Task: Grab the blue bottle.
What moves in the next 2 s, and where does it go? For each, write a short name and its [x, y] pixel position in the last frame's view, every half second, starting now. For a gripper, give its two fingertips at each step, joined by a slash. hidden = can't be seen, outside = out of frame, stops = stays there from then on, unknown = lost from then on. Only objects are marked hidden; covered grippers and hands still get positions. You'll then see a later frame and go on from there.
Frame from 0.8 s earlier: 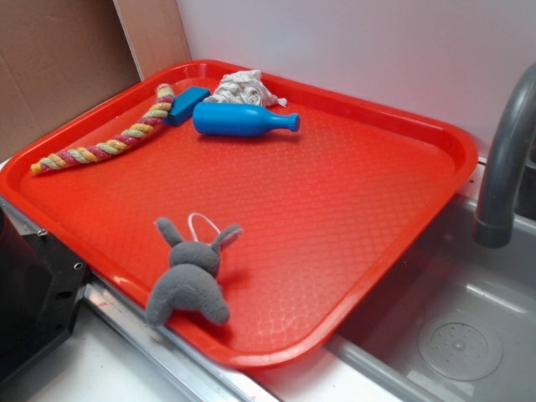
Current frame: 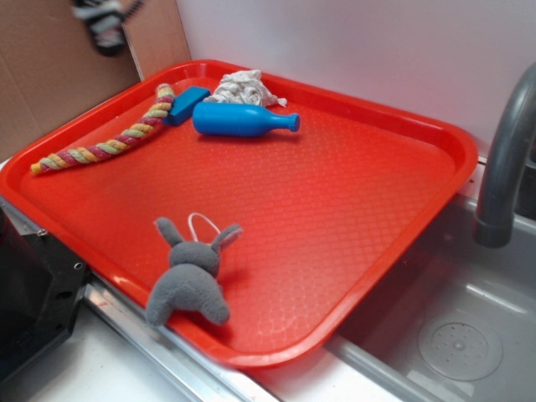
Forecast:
blue bottle: [243, 120] [242, 123] [241, 124] [197, 86] [122, 28]
robot's right gripper: [104, 18]/[120, 48] [240, 71]/[227, 110] [270, 119]/[250, 153] [246, 128]/[230, 155] [156, 29]/[149, 60]

